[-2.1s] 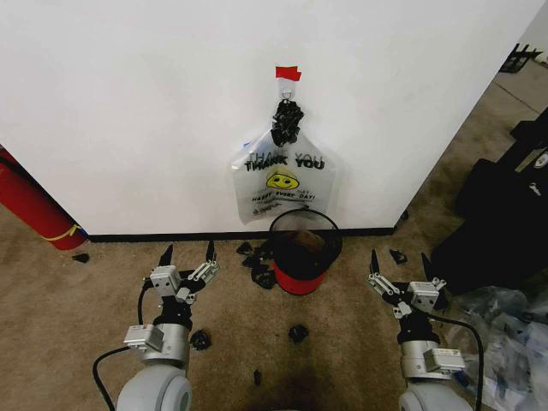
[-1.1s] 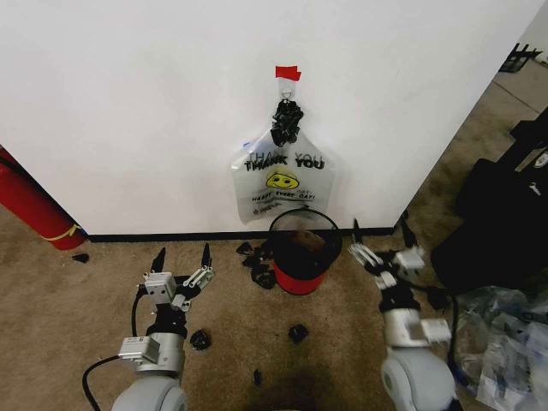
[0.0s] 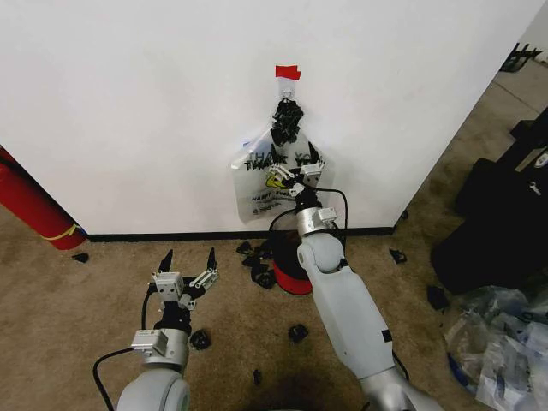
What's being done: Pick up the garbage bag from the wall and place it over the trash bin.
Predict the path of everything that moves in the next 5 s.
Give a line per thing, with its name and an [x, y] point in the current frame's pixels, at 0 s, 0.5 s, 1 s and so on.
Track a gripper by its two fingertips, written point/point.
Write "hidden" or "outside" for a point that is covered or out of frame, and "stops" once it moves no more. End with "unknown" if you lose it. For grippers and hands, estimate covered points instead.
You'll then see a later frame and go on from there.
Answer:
clear plastic bag with blue handles: [283, 176] [283, 176] [283, 176] [284, 176] [285, 177] [291, 182] [300, 186] [303, 194] [309, 203] [301, 199] [301, 196]
robot's left gripper: [173, 251]/[212, 249] [174, 254]/[212, 252] [175, 255]/[213, 253] [177, 256]/[215, 254] [180, 256]/[218, 255] [186, 256]/[223, 255] [190, 256]/[227, 254] [189, 254]/[226, 252] [184, 253]/[221, 252] stops
robot's right gripper: [307, 144]/[274, 146] [292, 140]/[271, 142] [287, 135]/[275, 137] [282, 141]/[282, 141] [287, 172]/[287, 172] [319, 219]/[319, 219] [330, 253]/[329, 253] [333, 272]/[333, 272] [331, 289]/[331, 289] [335, 268]/[326, 275] [345, 227]/[317, 244]

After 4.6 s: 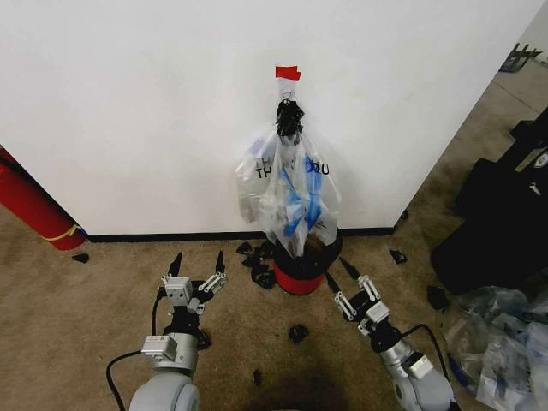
robot's left gripper: [182, 254]/[220, 252] [181, 256]/[218, 254] [179, 256]/[216, 254] [176, 257]/[214, 255] [175, 258]/[213, 255] [176, 248]/[214, 248] [194, 213]/[236, 231] [235, 210]/[267, 235] [284, 204]/[310, 236] [285, 203]/[304, 232] [273, 206]/[282, 219]
robot's right gripper: [340, 262]/[327, 271] [343, 221]/[314, 239] [341, 207]/[316, 222] [332, 206]/[311, 218] [319, 207]/[315, 210] [328, 205]/[328, 205] [328, 201]/[328, 201] [346, 213]/[346, 213] [347, 222]/[346, 222] [335, 225]/[335, 225] [337, 225]/[336, 225]

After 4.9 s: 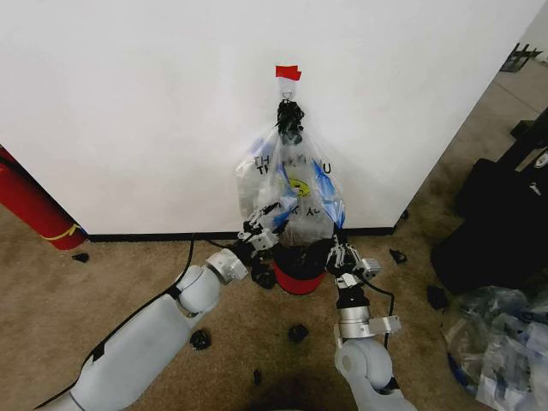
clear plastic bag with blue handles: [304, 201] [301, 204] [301, 209] [303, 224] [310, 226] [310, 234] [313, 243] [315, 247] stops
robot's left gripper: [276, 204]/[287, 220] [267, 209]/[269, 210] [270, 227]/[270, 227] [254, 239]/[254, 239] [261, 241]/[261, 241] [268, 255]/[268, 255] [268, 259]/[268, 259] [253, 265]/[253, 265] [255, 266]/[255, 266] [246, 269]/[254, 270] [226, 269]/[251, 276]
robot's right gripper: [336, 225]/[336, 225] [338, 226]/[338, 226] [348, 232]/[348, 232] [356, 253]/[356, 253] [366, 243]/[366, 243] [347, 255]/[346, 255] [362, 259]/[362, 259] [374, 264]/[374, 264] [368, 253]/[368, 253] [377, 255]/[369, 255] [412, 253]/[385, 256]

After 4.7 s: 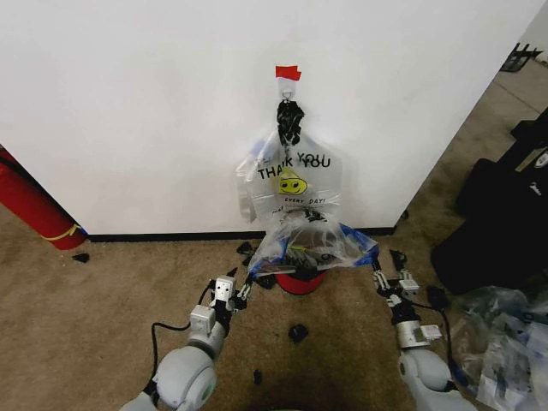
clear plastic bag with blue handles: [313, 247] [315, 249] [318, 252] [318, 253] [317, 253] [319, 253] [323, 253] [327, 253] [323, 252] [320, 252] [313, 259]
robot's left gripper: [238, 270]/[253, 273] [225, 272]/[256, 279] [227, 278]/[259, 287] [243, 285]/[272, 291] [244, 258]/[271, 266] [226, 234]/[253, 239] [249, 231]/[273, 237] [251, 226]/[275, 233] [244, 219]/[269, 226] [258, 227]/[282, 236] [260, 228]/[278, 236]
robot's right gripper: [390, 254]/[375, 255] [414, 253]/[381, 259] [426, 252]/[389, 254] [417, 251]/[382, 255] [408, 242]/[376, 251] [447, 228]/[407, 233] [471, 232]/[427, 235] [465, 238]/[422, 241] [460, 241]/[417, 244] [452, 246]/[410, 251] [451, 249]/[409, 253]

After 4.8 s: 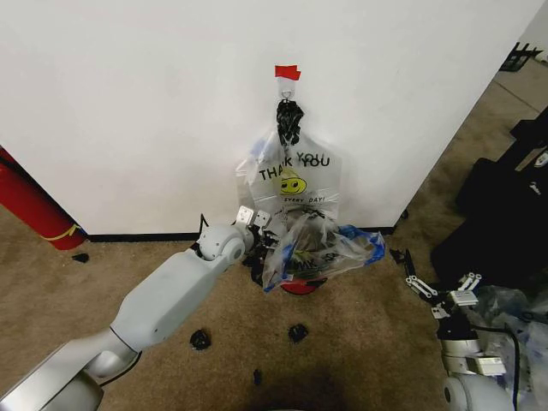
clear plastic bag with blue handles: [318, 252] [305, 269] [293, 287] [281, 304] [285, 304] [289, 304] [291, 300] [288, 283] [288, 274] stops
red and black mesh trash bin: [302, 253] [290, 263] [278, 274] [266, 285] [269, 286] [272, 286] [274, 284] [273, 270] stops
robot's left gripper: [261, 228]/[284, 238] [252, 232]/[262, 236] [245, 250]/[246, 250] [230, 283]/[231, 282] [239, 295]/[240, 295] [238, 310]/[240, 309] [243, 304]/[244, 303] [237, 288]/[250, 281] [220, 246]/[252, 247] [272, 235]/[303, 250] [270, 240]/[288, 249]
robot's right gripper: [453, 249]/[410, 253] [443, 247]/[402, 252] [442, 247]/[401, 252] [428, 244]/[388, 250] [429, 244]/[388, 251] [427, 245]/[386, 252] [419, 246]/[379, 252] [419, 248]/[380, 255] [419, 250]/[380, 256] [411, 257]/[372, 264] [404, 264]/[366, 271]

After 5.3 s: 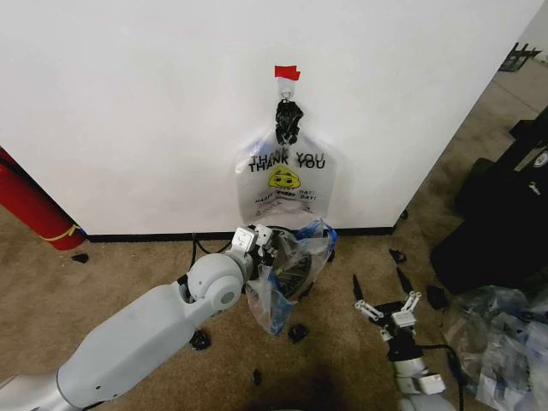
clear plastic bag with blue handles: [288, 274] [288, 273] [288, 273] [288, 273] [288, 274] [291, 278] [300, 282] [309, 278] [312, 267] [313, 258] [307, 267]
red and black mesh trash bin: [274, 266] [274, 266] [274, 266] [274, 266] [274, 267] [277, 272] [285, 281] [300, 280] [319, 274] [319, 260] [314, 268]
robot's left gripper: [268, 242]/[277, 246] [263, 241]/[263, 242] [264, 243]/[264, 243] [266, 246]/[266, 246] [263, 248]/[263, 248] [263, 249]/[263, 249] [281, 256]/[281, 256] [275, 249]/[275, 249] [261, 250]/[261, 250] [258, 261]/[270, 267] [237, 234]/[267, 248]
robot's right gripper: [395, 269]/[358, 277] [359, 275]/[327, 277] [315, 278]/[287, 270] [308, 272]/[285, 264] [306, 272]/[290, 266] [308, 278]/[301, 275] [316, 282]/[315, 282] [338, 271]/[337, 271] [353, 264]/[352, 264] [353, 251]/[353, 251] [355, 250]/[355, 250]

